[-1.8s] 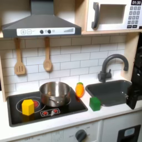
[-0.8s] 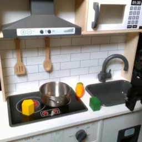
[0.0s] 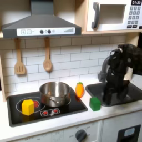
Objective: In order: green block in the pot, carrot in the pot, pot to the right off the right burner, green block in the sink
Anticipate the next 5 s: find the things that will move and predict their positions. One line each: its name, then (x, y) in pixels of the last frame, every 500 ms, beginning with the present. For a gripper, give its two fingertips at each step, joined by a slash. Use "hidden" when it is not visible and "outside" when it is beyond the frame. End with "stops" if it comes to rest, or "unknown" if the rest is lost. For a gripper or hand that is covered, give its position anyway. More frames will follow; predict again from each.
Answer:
green block: (95, 104) (95, 104) (95, 104) (95, 104) (95, 104) (95, 104) (95, 104) (95, 104) (95, 104) (93, 89) (86, 78)
gripper: (108, 103)/(119, 99) (102, 102)/(113, 98) (96, 100)/(107, 96) (94, 97)/(104, 93) (93, 97)/(103, 94) (90, 101)/(100, 98) (90, 106)/(100, 103) (92, 109)/(98, 107) (93, 107)/(98, 106) (90, 92)/(96, 90) (82, 81)/(87, 79)

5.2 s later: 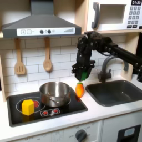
green block: (82, 75) (72, 73) (67, 76) (62, 79) (60, 84) (59, 90) (59, 93) stops
gripper: (79, 79)/(83, 77) (67, 75)/(71, 74) (60, 79)/(65, 78) (59, 82)/(63, 81) (58, 85)/(64, 83) (60, 83)/(68, 81) (68, 81)/(76, 79) (71, 81)/(80, 79) (73, 83)/(83, 81) (74, 87)/(84, 85) (73, 89)/(83, 87)

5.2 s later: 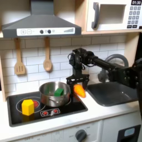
orange toy carrot: (79, 90) (79, 90) (80, 91) (82, 87) (82, 81) (78, 76) (70, 75) (65, 77) (61, 81) (55, 86) (52, 93)
gripper: (72, 90)/(82, 88) (73, 89)/(81, 88) (74, 91)/(81, 89) (76, 87)/(83, 85) (76, 80)/(84, 78) (71, 75)/(78, 74) (64, 74)/(70, 72) (58, 76)/(64, 74) (55, 80)/(61, 78) (54, 82)/(61, 80) (55, 83)/(63, 81)

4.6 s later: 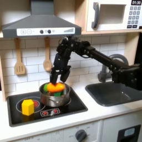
green block: (59, 93) (59, 93) (59, 93) (61, 93) (63, 93) (66, 93) (71, 93) (76, 93) (79, 93) stops
orange toy carrot: (54, 87) (51, 94) (51, 95) (53, 95) (55, 95) (58, 95) (63, 95) (68, 95) (72, 95) stops
steel pot: (55, 94) (55, 94) (55, 94) (57, 94) (60, 94) (62, 94) (68, 94) (72, 94) (76, 95) stops
gripper: (53, 83)/(61, 80) (55, 83)/(63, 81) (59, 85)/(62, 85) (64, 90)/(64, 90) (65, 91)/(65, 91) (72, 91)/(72, 91) (77, 91)/(77, 91) (82, 92)/(82, 92) (85, 91)/(85, 91) (82, 87)/(84, 87) (74, 84)/(84, 83)

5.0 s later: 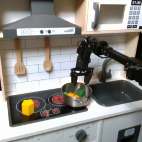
green block: (80, 93) (80, 93) (80, 93) (80, 93) (80, 93) (80, 93) (79, 94) (78, 93) (78, 88) (81, 80) (89, 75)
gripper: (74, 84)/(84, 83) (73, 90)/(84, 88) (74, 92)/(85, 91) (74, 91)/(86, 91) (75, 91)/(87, 90) (74, 91)/(86, 91) (72, 94)/(84, 94) (74, 95)/(80, 95) (75, 90)/(80, 89) (76, 79)/(82, 78) (85, 73)/(91, 73)

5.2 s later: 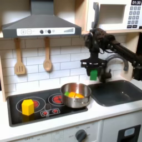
green block: (94, 75) (105, 81) (111, 87) (110, 99) (108, 102) (107, 102) stops
gripper: (90, 74)/(96, 74) (102, 80)/(108, 80) (109, 84)/(115, 84) (108, 88)/(116, 88) (105, 87)/(117, 87) (98, 83)/(109, 82) (94, 82)/(104, 81) (90, 84)/(100, 83) (85, 89)/(94, 88) (87, 95)/(97, 93) (91, 95)/(94, 94)

